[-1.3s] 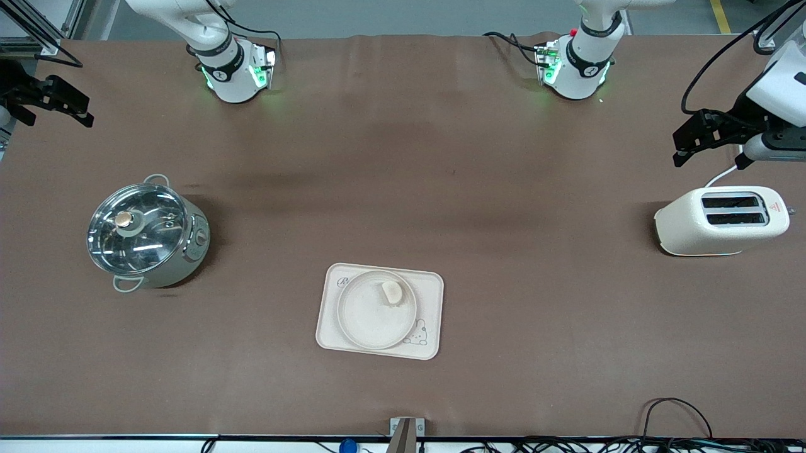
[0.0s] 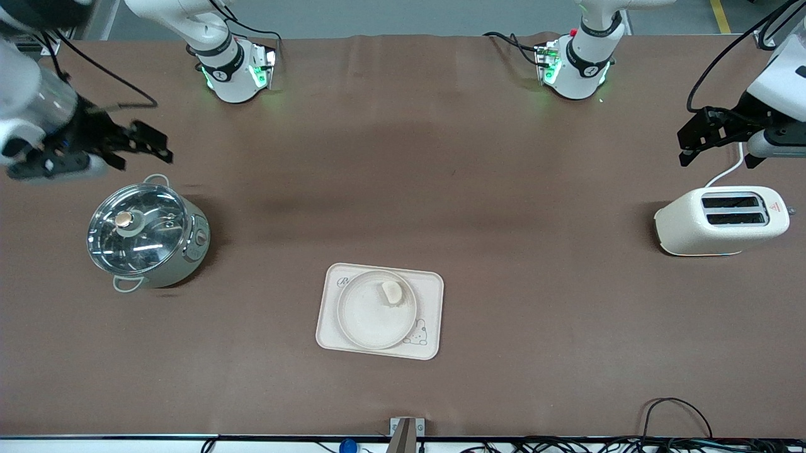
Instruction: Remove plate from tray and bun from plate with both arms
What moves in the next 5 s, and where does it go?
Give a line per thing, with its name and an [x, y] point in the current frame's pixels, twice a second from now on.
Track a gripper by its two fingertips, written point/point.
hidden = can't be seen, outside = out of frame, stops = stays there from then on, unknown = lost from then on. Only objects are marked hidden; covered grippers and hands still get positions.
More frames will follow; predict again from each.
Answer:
round cream plate: [377, 310] [377, 310] [377, 310] [377, 310] [377, 310] [379, 309] [381, 308] [385, 269] [389, 217] stops
small white bun: [392, 292] [392, 292] [392, 292] [392, 292] [392, 292] [394, 291] [397, 291] [399, 252] [399, 201] stops
robot's left gripper: [684, 162]/[745, 164] [683, 164]/[743, 166] [682, 165]/[743, 167] [683, 165]/[743, 167] [683, 165]/[743, 167] [683, 165]/[743, 167] [683, 165]/[743, 167] [682, 164]/[742, 166] [682, 163]/[742, 165] [669, 149]/[727, 151] [552, 172]/[600, 174]
robot's right gripper: [127, 167]/[171, 161] [211, 232]/[246, 227] [293, 258]/[324, 258] [322, 289]/[350, 292] [331, 303]/[350, 306] [342, 305]/[349, 306] [346, 308]/[348, 308] [359, 268]/[361, 268] [355, 219]/[357, 219] [346, 215]/[362, 213] [288, 233]/[317, 229]

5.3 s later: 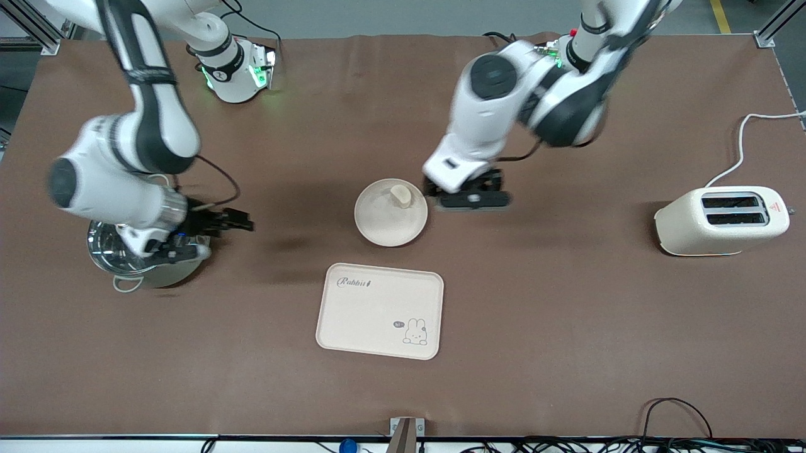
small white bun: [401, 195] hidden hidden hidden hidden hidden hidden hidden [554, 281] stops
robot's left gripper: [436, 201]/[478, 201] [379, 215]/[412, 211] [376, 209]/[406, 204] [382, 203]/[409, 198] [392, 204]/[399, 202] [423, 230]/[427, 230] [523, 280]/[527, 280] [529, 285]/[548, 288] [540, 287]/[578, 292] [568, 251]/[616, 255] [640, 187]/[695, 185]
robot's right gripper: [220, 233]/[251, 227] [98, 209]/[143, 202] [27, 155]/[76, 151] outside/[48, 127] outside/[55, 138] outside/[53, 138] outside/[52, 138] [1, 139]/[54, 138] [8, 137]/[61, 139] stops

